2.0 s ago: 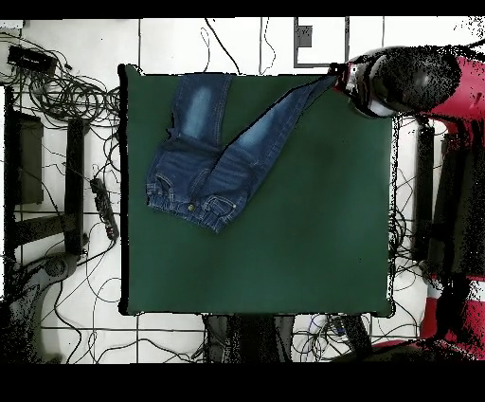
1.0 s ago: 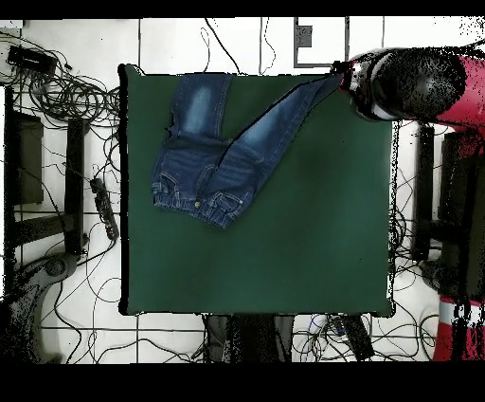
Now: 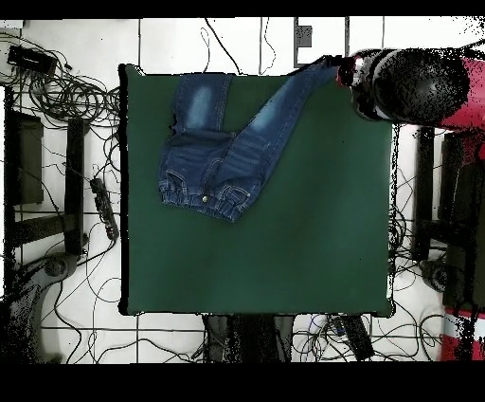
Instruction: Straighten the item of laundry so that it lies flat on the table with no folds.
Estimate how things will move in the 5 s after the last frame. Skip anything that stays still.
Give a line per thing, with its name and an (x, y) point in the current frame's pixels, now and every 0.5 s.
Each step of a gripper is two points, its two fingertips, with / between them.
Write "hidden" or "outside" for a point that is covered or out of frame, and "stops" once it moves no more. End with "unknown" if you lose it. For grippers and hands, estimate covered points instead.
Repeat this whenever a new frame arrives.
gripper: (359, 67)/(379, 69) (363, 61)/(384, 63) (371, 76)/(392, 79) (362, 108)/(382, 111) (337, 123)/(356, 127) (313, 133)/(331, 138) (300, 143)/(317, 149) (291, 148)/(307, 155) (273, 151)/(288, 158) (264, 151)/(279, 159) (265, 158)/(279, 166)

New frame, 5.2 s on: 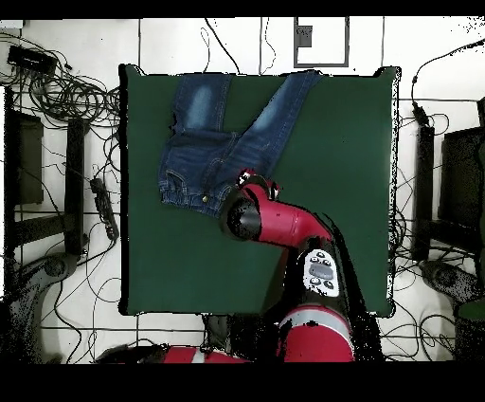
blue denim jeans: (225, 142) (225, 142) (225, 142) (226, 143) (226, 143) (226, 143) (229, 145) (259, 161) (302, 181) (310, 191) (309, 187)
gripper: (260, 172)/(272, 180) (257, 188)/(268, 197) (256, 194)/(267, 204) (249, 197)/(259, 207) (248, 197)/(257, 207) (253, 201)/(253, 201) (258, 203)/(258, 203) (325, 223)/(325, 223) (377, 256)/(377, 256) (373, 276)/(373, 276) (356, 276)/(366, 289)

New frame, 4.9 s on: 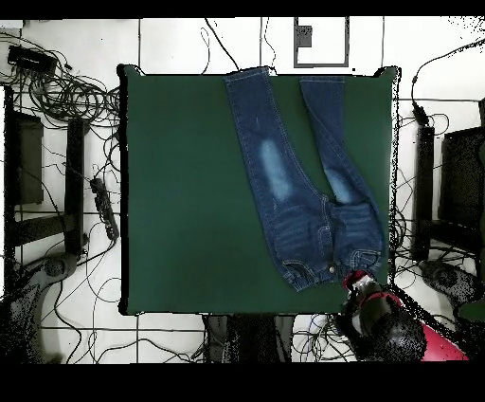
blue denim jeans: (309, 187) (309, 187) (309, 187) (309, 187) (309, 187) (309, 187) (309, 187) (309, 187) (307, 187) (305, 186) (296, 186)
gripper: (358, 274)/(367, 287) (353, 272)/(363, 285) (336, 254)/(347, 266) (307, 225)/(319, 236) (289, 225)/(300, 234) (279, 233)/(290, 241) (277, 237)/(287, 245) (282, 239)/(287, 243) (285, 241)/(285, 241) (276, 238)/(276, 238) (251, 228)/(251, 228)

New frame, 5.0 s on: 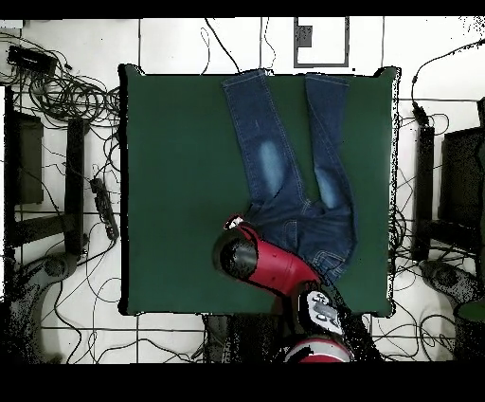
blue denim jeans: (296, 186) (286, 187) (269, 188) (250, 189) (237, 190) stops
gripper: (250, 228)/(250, 228) (237, 228)/(237, 228) (208, 229)/(208, 229) (177, 230)/(177, 230) (167, 234)/(167, 234) (171, 226)/(178, 239) (203, 224)/(209, 239) (264, 219)/(269, 235) (311, 214)/(316, 229) (305, 219)/(311, 232) (301, 222)/(306, 235)

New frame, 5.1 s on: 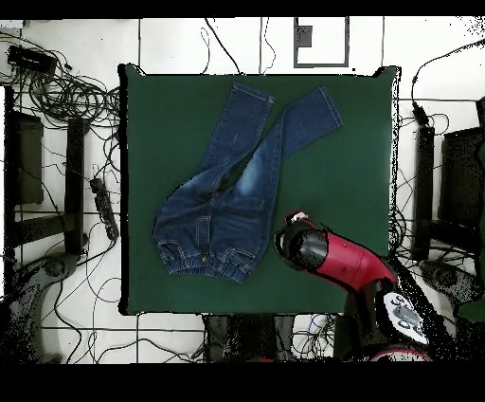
gripper: (301, 221)/(306, 235) (295, 217)/(300, 230) (282, 214)/(288, 227) (267, 197)/(275, 210) (242, 185)/(252, 198) (227, 190)/(238, 202) (213, 204)/(224, 213) (215, 215)/(226, 224) (223, 217)/(234, 226) (215, 249)/(226, 260) (206, 250)/(218, 261)

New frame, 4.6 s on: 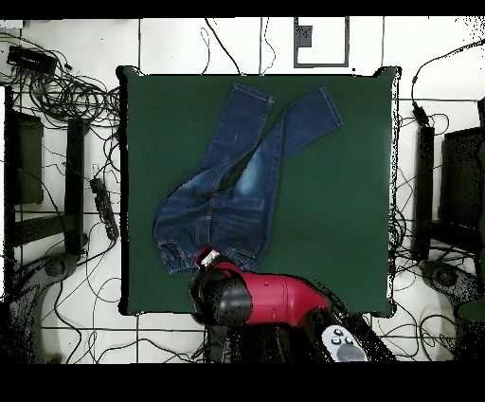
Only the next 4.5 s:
gripper: (214, 253)/(225, 264) (208, 245)/(220, 255) (225, 220)/(237, 231) (236, 202)/(247, 213) (236, 200)/(246, 210) (242, 203)/(251, 213) (244, 201)/(253, 212) (258, 195)/(268, 206) (306, 193)/(315, 206) (347, 189)/(354, 203)

